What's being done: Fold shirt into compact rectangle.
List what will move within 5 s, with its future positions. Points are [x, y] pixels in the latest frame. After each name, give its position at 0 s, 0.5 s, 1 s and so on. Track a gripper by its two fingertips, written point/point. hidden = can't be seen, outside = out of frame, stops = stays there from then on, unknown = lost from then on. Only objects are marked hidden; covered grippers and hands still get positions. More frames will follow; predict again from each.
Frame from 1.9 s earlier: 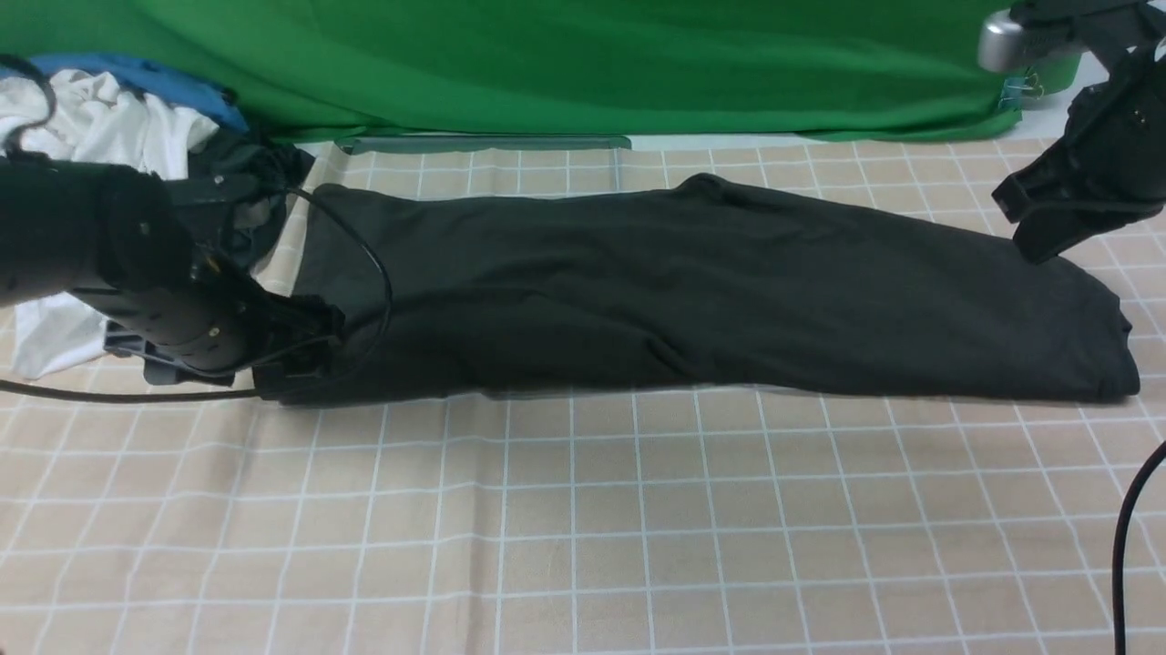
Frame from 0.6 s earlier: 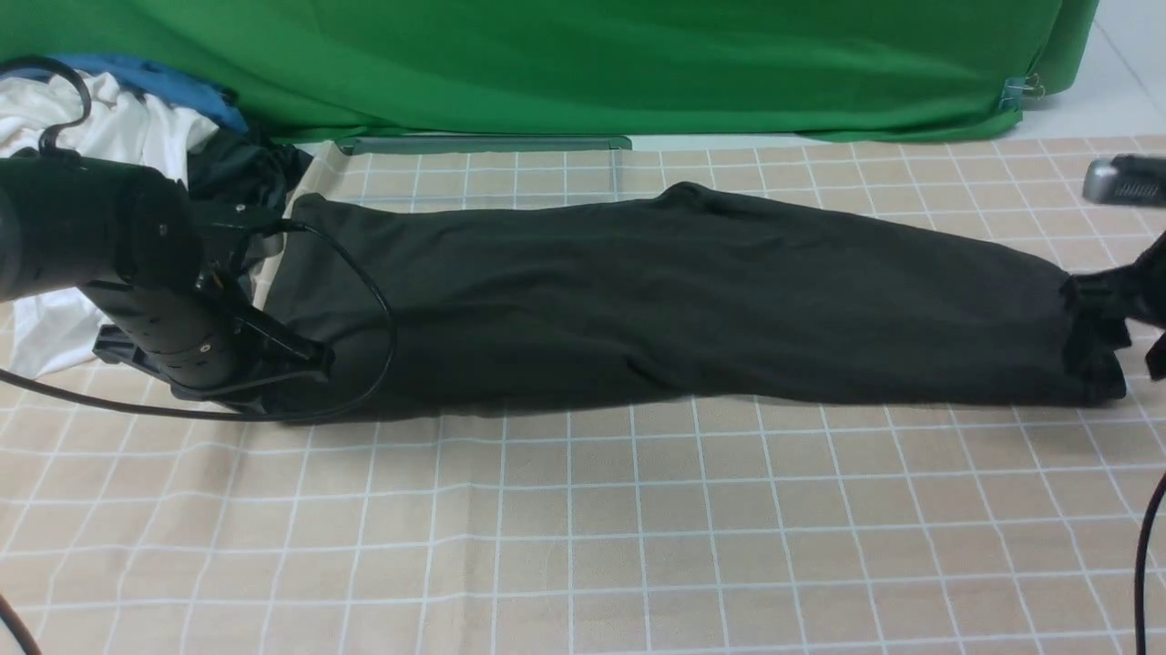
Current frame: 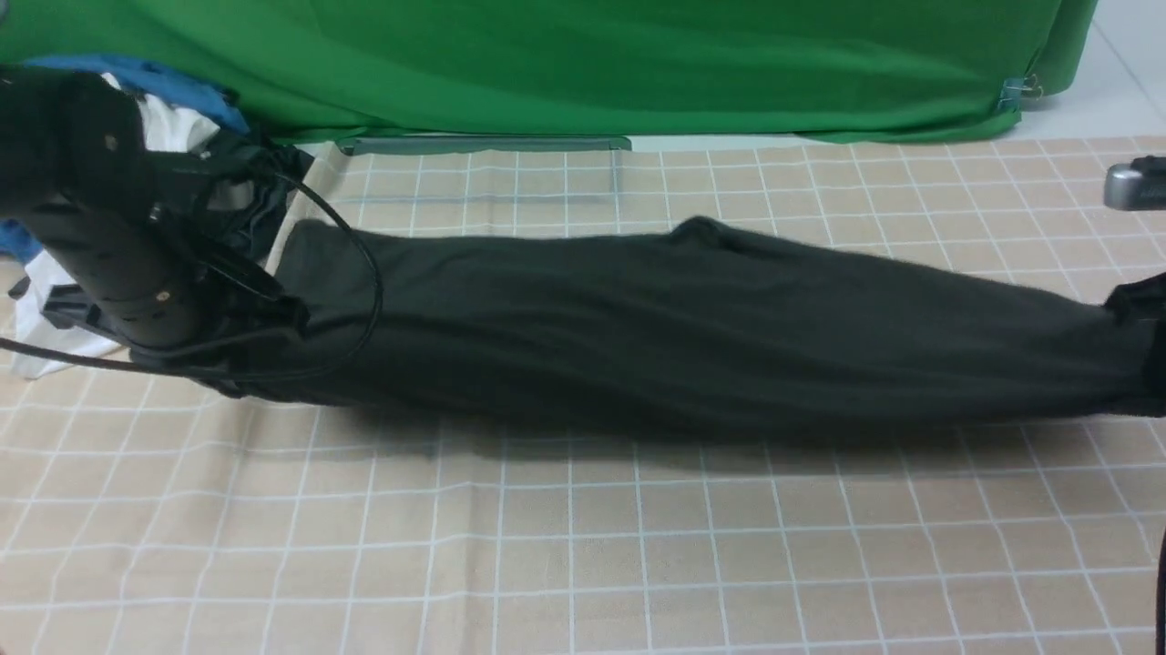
dark gray shirt: [674, 335] [644, 444] [638, 480] stops
robot's left gripper: [231, 375]/[237, 375] [156, 572]/[163, 573] [113, 503]/[163, 507] [329, 494]/[332, 494] [305, 527]/[308, 527] [288, 491]/[291, 491] [276, 443]/[278, 443] [284, 463]/[287, 463] [279, 442]/[282, 442] [220, 464]/[223, 464] [207, 560]/[210, 560]
robot's right gripper: [1152, 386]/[1164, 386] outside outside [1102, 417]/[1108, 416] [1144, 483]/[1157, 483] outside [827, 341]/[842, 337] [724, 321]/[738, 315] [963, 222]/[974, 219] [1161, 440]/outside [1121, 501]/outside

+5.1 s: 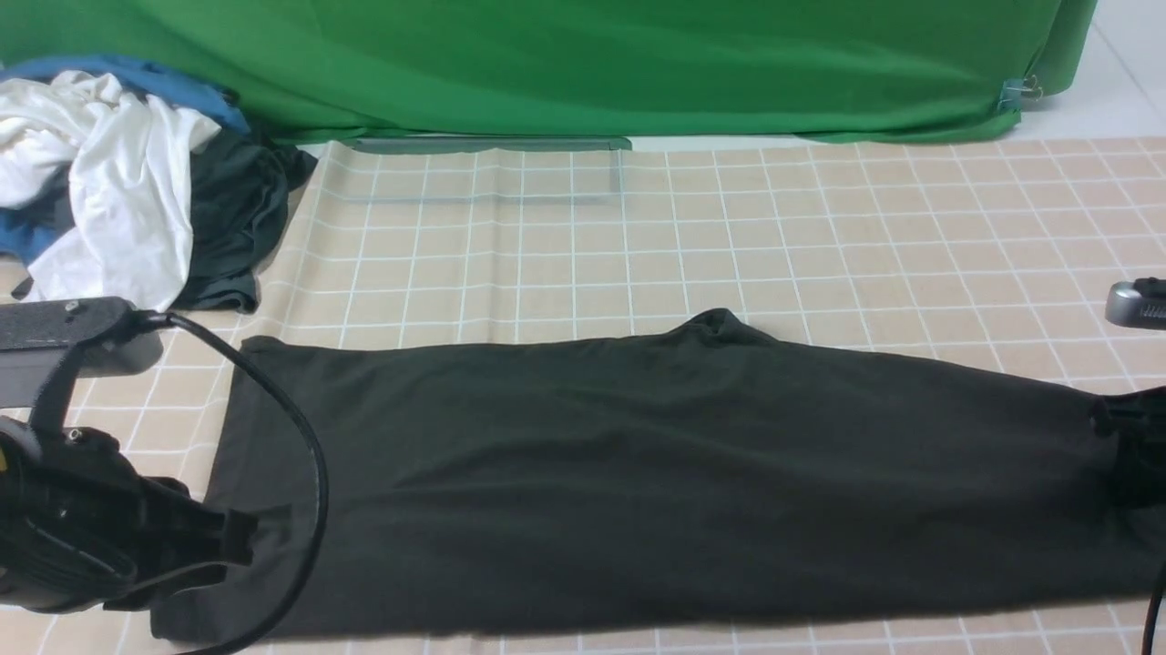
dark gray shirt: [638, 484] [678, 479] [642, 457] [537, 472] [487, 482] [479, 484] [471, 488] stops
robot's left gripper: [208, 560]/[211, 560] [212, 558]/[215, 558] [133, 486]/[136, 486] [21, 401]/[26, 401] outside outside outside outside [233, 418]/[237, 418] [273, 427]/[296, 430] [262, 451]/[325, 459]
robot's right gripper: [1123, 504]/outside outside [937, 247]/[955, 246] [497, 303]/[515, 298] [292, 391]/[310, 387] [271, 428]/[336, 411] [364, 532]/[369, 529] [382, 530]/[387, 526] [729, 342]/[734, 339] [832, 415]/[837, 411] [816, 389]/[821, 386]

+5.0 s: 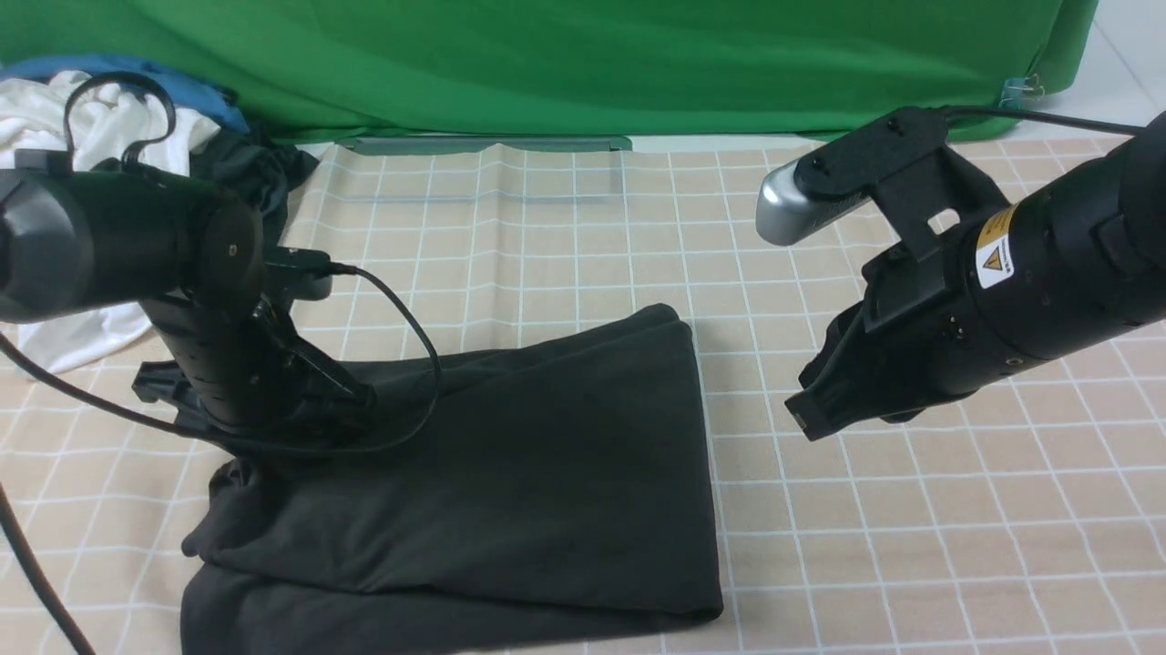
dark gray shirt: [466, 488] [466, 488] [459, 486] [456, 486] [453, 486] [452, 486] [452, 486] [452, 486] [452, 486] [452, 486] [492, 472]
robot's left gripper: [262, 451]/[325, 459] [291, 460]/[297, 461] [269, 400]/[275, 401] [267, 366]/[279, 368] [252, 351]/[285, 356] [288, 566]/[291, 566] [267, 542]/[270, 542] outside [192, 567]/[195, 567] [138, 582]/[142, 581] [132, 568]/[136, 567]
robot's right gripper: [816, 389]/[821, 386] [812, 383]/[817, 380] [808, 376]/[813, 373] [805, 370]/[810, 367] [803, 373]/[808, 369] [802, 377]/[807, 374] [808, 388]/[813, 385] [810, 393]/[815, 389] [807, 420]/[846, 412] [647, 386]/[724, 380] [653, 400]/[673, 399]

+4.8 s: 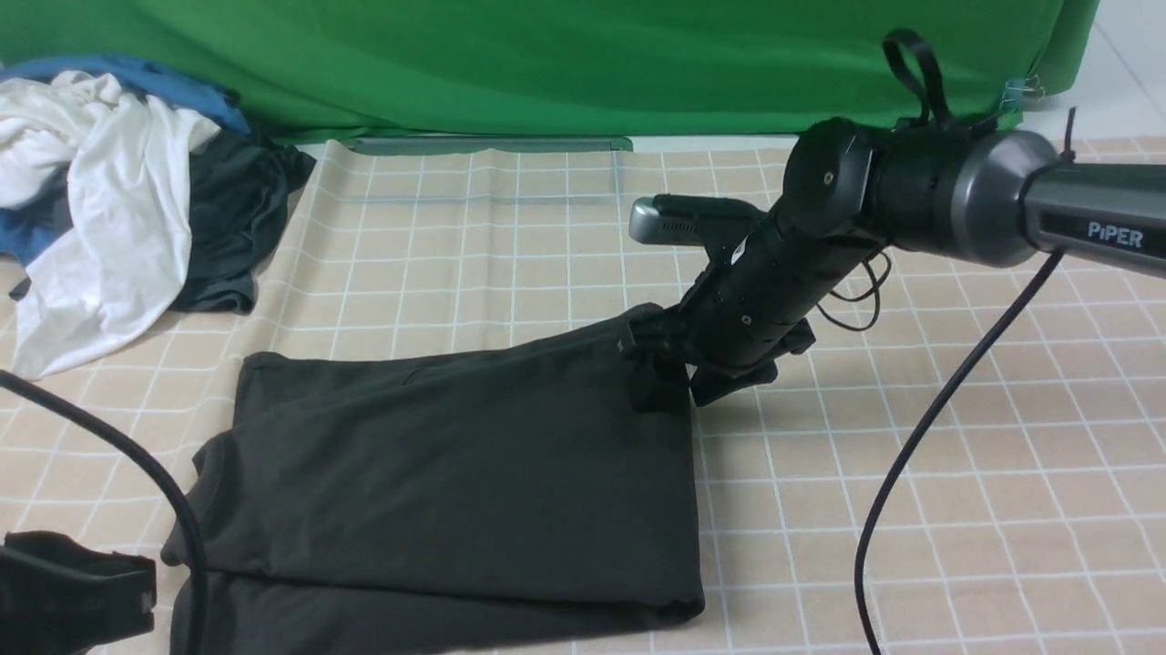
dark gray shirt: [452, 486] [553, 450] [634, 423] stops
robot's left gripper: [134, 590]/[137, 590] [132, 569]/[136, 568] [132, 571]/[136, 570] [135, 550]/[139, 550] [135, 428]/[138, 427] [130, 388]/[134, 388] [129, 383]/[133, 382] [24, 381]/[28, 382] [40, 555]/[44, 555] stops
robot's right gripper: [636, 399]/[693, 396] [698, 354]/[710, 353] [805, 304]/[840, 303] [1017, 112]/[1023, 110] outside outside outside outside outside outside outside

